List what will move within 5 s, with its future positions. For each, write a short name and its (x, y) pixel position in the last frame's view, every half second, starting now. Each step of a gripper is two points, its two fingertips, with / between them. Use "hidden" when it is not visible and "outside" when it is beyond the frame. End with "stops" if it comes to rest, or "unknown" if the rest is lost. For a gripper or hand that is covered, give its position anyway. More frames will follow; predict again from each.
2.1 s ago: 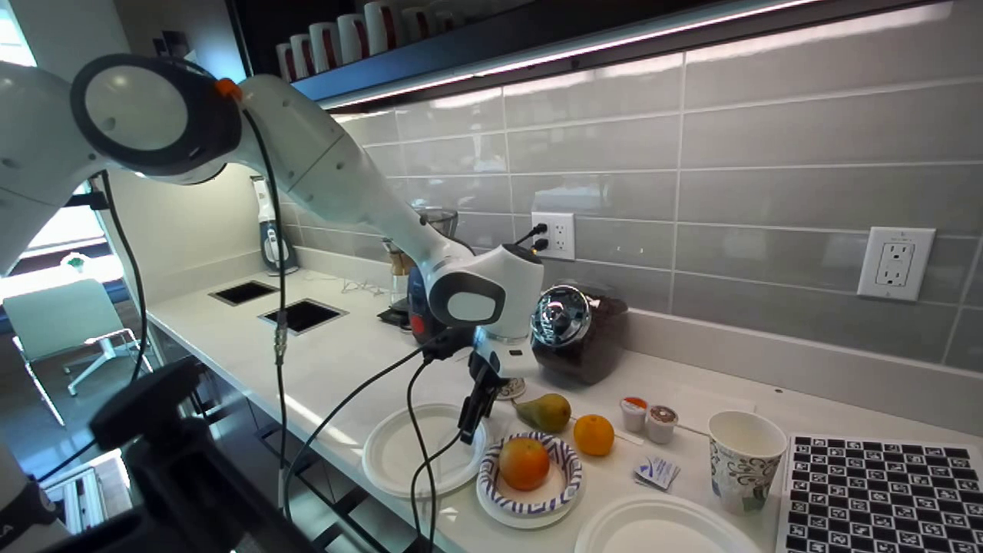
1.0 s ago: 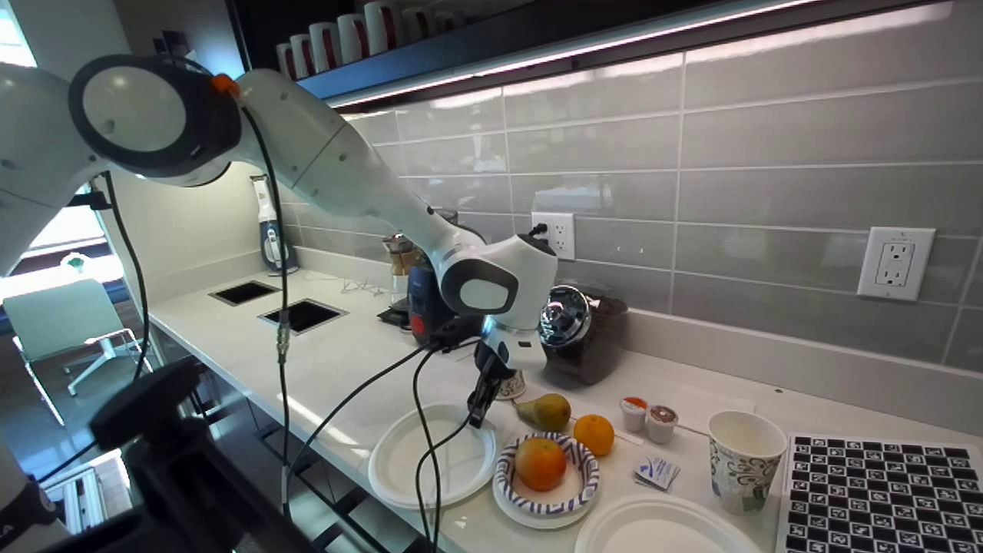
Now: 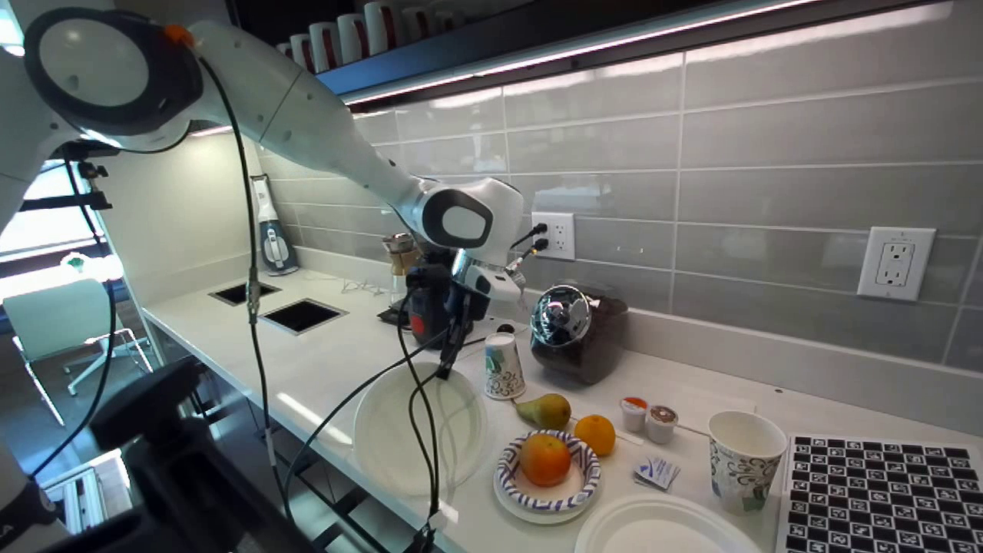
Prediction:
white paper plate: (419, 430) (415, 426) (411, 421) (410, 410) (423, 380) (441, 316) (445, 260) (443, 215) (432, 195) (413, 165) (401, 140)
gripper: (444, 379)/(444, 379) (422, 363)/(422, 363) (408, 366)/(408, 366) (392, 360)/(391, 361) (402, 351)/(401, 352) (402, 304)/(401, 305) (398, 276)/(398, 277) (389, 235)/(388, 236) (377, 220)/(376, 221) (369, 204)/(369, 206) (349, 164)/(349, 166)

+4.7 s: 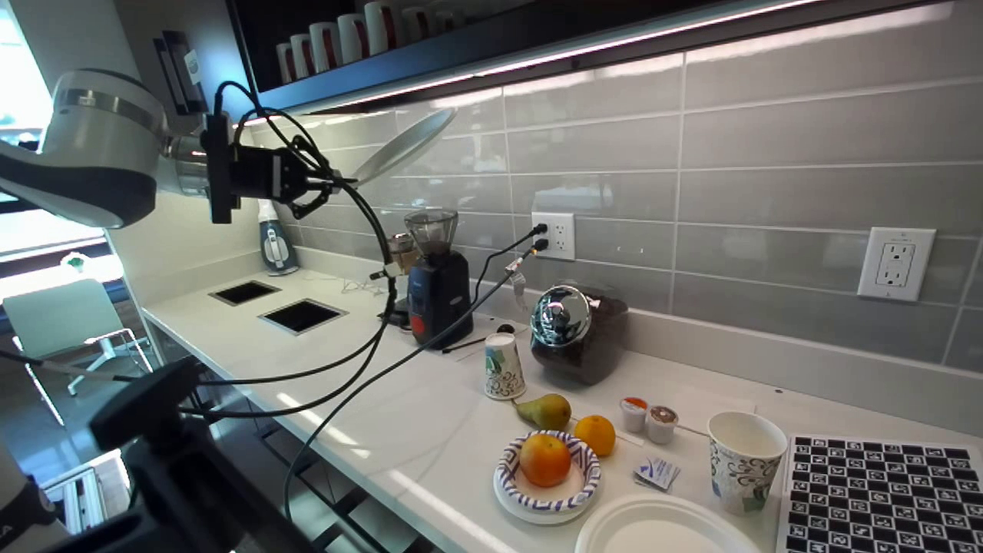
white paper plate: (402, 147) (399, 133) (387, 120) (366, 60) (352, 21) hidden hidden hidden hidden hidden (464, 2)
gripper: (357, 183)/(357, 184) (349, 163)/(349, 164) (337, 149)/(337, 151) (306, 83)/(306, 85) (304, 70)/(304, 72) (306, 3)/(306, 5) outside outside outside outside (411, 15)/(411, 16)

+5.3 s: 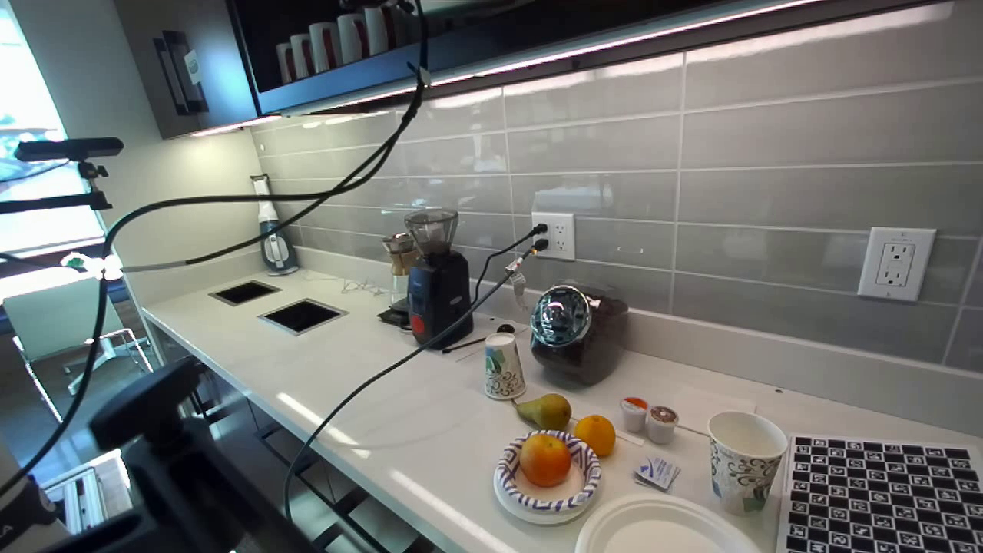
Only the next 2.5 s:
gripper: (414, 6)/(413, 7) (429, 3)/(424, 13) outside/(413, 23) outside/(379, 24) outside/(364, 1) outside/(376, 11)

